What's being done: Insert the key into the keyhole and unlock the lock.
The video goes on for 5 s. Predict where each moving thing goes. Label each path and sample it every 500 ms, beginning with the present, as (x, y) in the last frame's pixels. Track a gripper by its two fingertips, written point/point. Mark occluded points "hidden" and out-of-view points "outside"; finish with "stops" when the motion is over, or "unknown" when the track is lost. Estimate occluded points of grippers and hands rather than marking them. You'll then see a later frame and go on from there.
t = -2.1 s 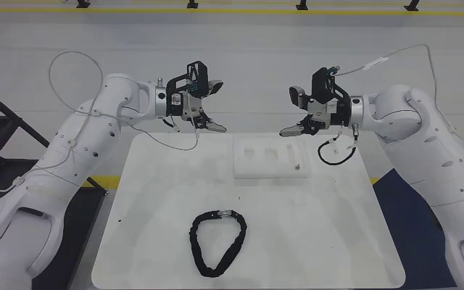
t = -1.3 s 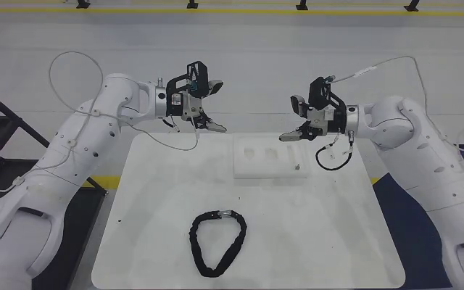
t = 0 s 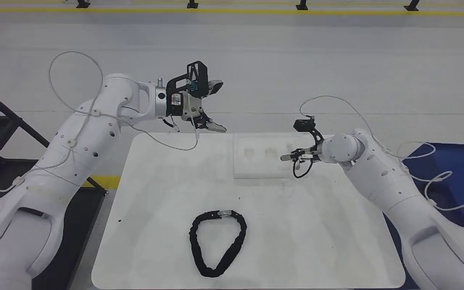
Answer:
small metal key: (297, 167) (297, 167) (297, 167) (297, 167) (297, 167) (296, 167) (293, 156) (289, 151) (285, 147) (281, 144) (281, 144)
robot's right gripper: (279, 159)/(307, 155) (277, 161)/(306, 158) (277, 167)/(309, 164) (284, 168)/(303, 167) (289, 168)/(297, 168) (294, 168)/(294, 168) (292, 158)/(292, 158) (278, 155)/(278, 155) (271, 154)/(271, 153) (281, 146)/(281, 146) (281, 146)/(281, 146)

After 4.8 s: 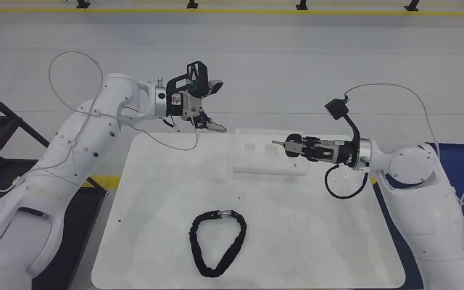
small metal key: (281, 144) (281, 144) (281, 144) (281, 144) (281, 144) (281, 144) (281, 144) (281, 144) (277, 157) (273, 170) (271, 178)
black chain lock: (218, 241) (218, 241) (218, 241) (218, 241) (218, 241) (218, 241) (218, 241) (218, 241) (225, 225) (232, 209) (237, 196)
robot's left gripper: (221, 83)/(225, 132) (218, 109)/(221, 155) (218, 150)/(214, 193) (217, 176)/(206, 217) (217, 176)/(207, 217) (220, 186)/(216, 227) (223, 192)/(220, 232) (225, 209)/(224, 218) (231, 202)/(231, 204) (236, 185)/(236, 186) (243, 166)/(243, 168)
robot's right gripper: (281, 146)/(281, 146) (281, 146)/(281, 146) (281, 146)/(281, 146) (281, 146)/(281, 146) (281, 146)/(281, 146) (281, 146)/(281, 146) (281, 146)/(281, 146) (281, 146)/(281, 146) (281, 146)/(281, 146) (271, 172)/(271, 171) (273, 183)/(273, 183)

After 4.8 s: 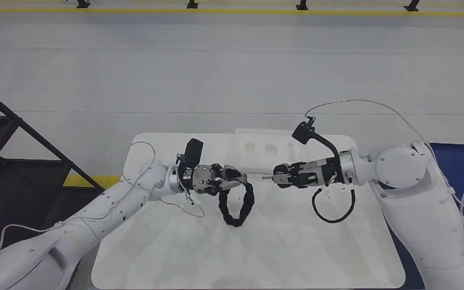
small metal key: (270, 178) (272, 178) (274, 180) (273, 185) (266, 187) (268, 187) (262, 200) (256, 206) (254, 207) (257, 201) (256, 192)
black chain lock: (236, 199) (238, 192) (239, 187) (240, 193) (242, 201) (241, 200) (243, 203) (246, 207) (252, 210) (246, 204) (244, 200)
robot's left gripper: (241, 176)/(241, 178) (243, 165)/(243, 166) (241, 162)/(241, 164) (246, 175)/(246, 177) (247, 186)/(247, 189) (245, 185)/(245, 188) (248, 189)/(248, 191) (251, 194)/(251, 196) (254, 196)/(254, 199) (248, 186)/(248, 188) (244, 184)/(244, 186)
robot's right gripper: (270, 180)/(271, 179) (274, 181)/(274, 181) (276, 180)/(276, 179) (273, 187)/(274, 187) (265, 190)/(266, 190) (268, 190)/(268, 189) (263, 202)/(263, 202) (257, 209)/(257, 208) (253, 211)/(254, 210) (261, 204)/(261, 204) (261, 194)/(261, 194)

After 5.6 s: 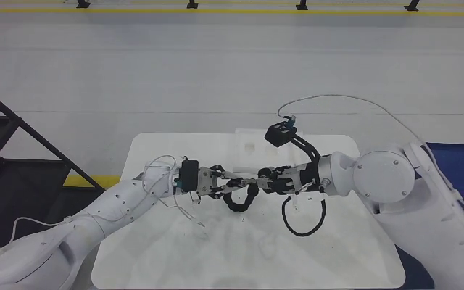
robot's right gripper: (255, 184)/(255, 183) (254, 183)/(255, 182) (258, 187)/(259, 187) (253, 189)/(254, 189) (253, 189)/(253, 189) (250, 189)/(250, 188) (237, 201)/(260, 174) (245, 221)/(258, 170) (248, 216)/(260, 164) (263, 203)/(263, 150) (259, 197)/(257, 171)

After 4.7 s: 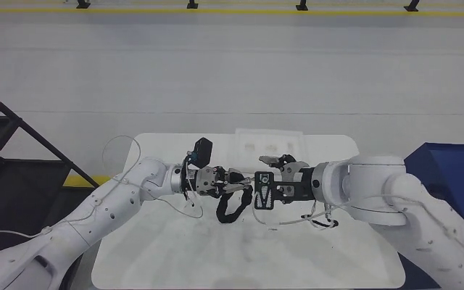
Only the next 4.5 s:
small metal key: (250, 181) (251, 182) (250, 183) (251, 186) (249, 186) (242, 196) (241, 202) stops
black chain lock: (234, 200) (234, 201) (235, 202) (244, 208) (240, 209) (234, 212) stops
robot's left gripper: (245, 180)/(245, 182) (247, 182)/(247, 184) (247, 183)/(247, 184) (249, 186)/(248, 188) (242, 186)/(242, 188) (234, 194)/(234, 196) (232, 156)/(230, 193) (223, 101)/(225, 145) (221, 92)/(224, 136) (221, 92)/(224, 136)
robot's right gripper: (264, 200)/(263, 157) (259, 195)/(257, 171) (260, 186)/(260, 180) (257, 181)/(257, 180) (256, 203)/(266, 165) (251, 211)/(263, 159) (252, 188)/(264, 143) (271, 154)/(280, 108) (275, 154)/(282, 105) (275, 154)/(282, 105)

